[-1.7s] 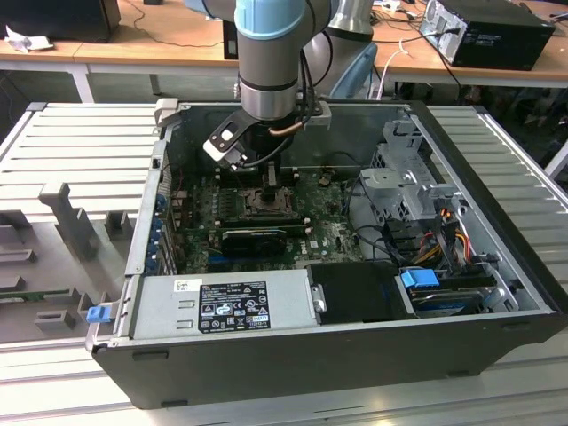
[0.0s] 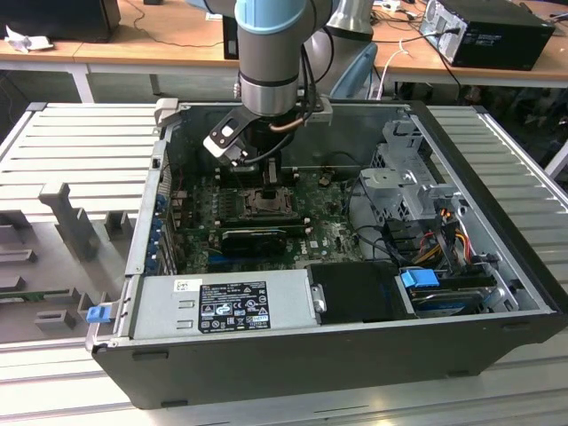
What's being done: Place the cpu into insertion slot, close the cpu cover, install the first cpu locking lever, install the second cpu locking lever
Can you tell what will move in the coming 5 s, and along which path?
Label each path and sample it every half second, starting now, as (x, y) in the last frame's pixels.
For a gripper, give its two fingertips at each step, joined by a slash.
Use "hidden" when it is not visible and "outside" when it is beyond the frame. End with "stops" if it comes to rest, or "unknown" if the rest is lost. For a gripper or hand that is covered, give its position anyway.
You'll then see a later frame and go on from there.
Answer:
gripper: (269, 199)/(269, 199) (269, 198)/(269, 198) (269, 198)/(269, 197) (269, 197)/(269, 197) (269, 197)/(269, 196) (269, 196)/(269, 195) (269, 195)/(269, 195) (269, 193)/(269, 192) (269, 186)/(269, 186) (270, 180)/(270, 179) (270, 177)/(270, 177)

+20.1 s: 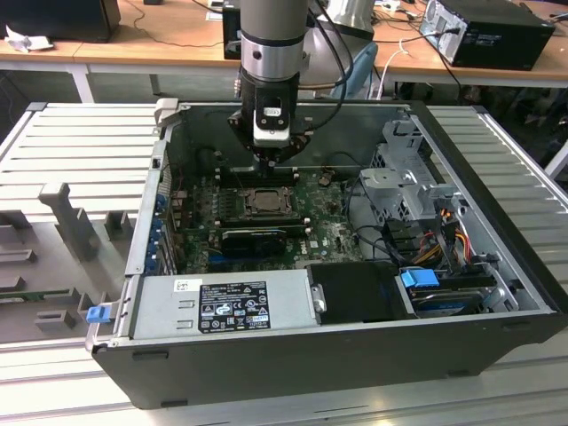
gripper: (266, 176)/(266, 176) (266, 176)/(265, 176) (264, 176)/(264, 176) (263, 176)/(263, 176) (263, 176)/(262, 176) (262, 176)/(262, 176) (262, 176)/(261, 176) (261, 176)/(261, 176) (259, 176)/(258, 177) (249, 177)/(249, 177) (239, 178)/(239, 178)

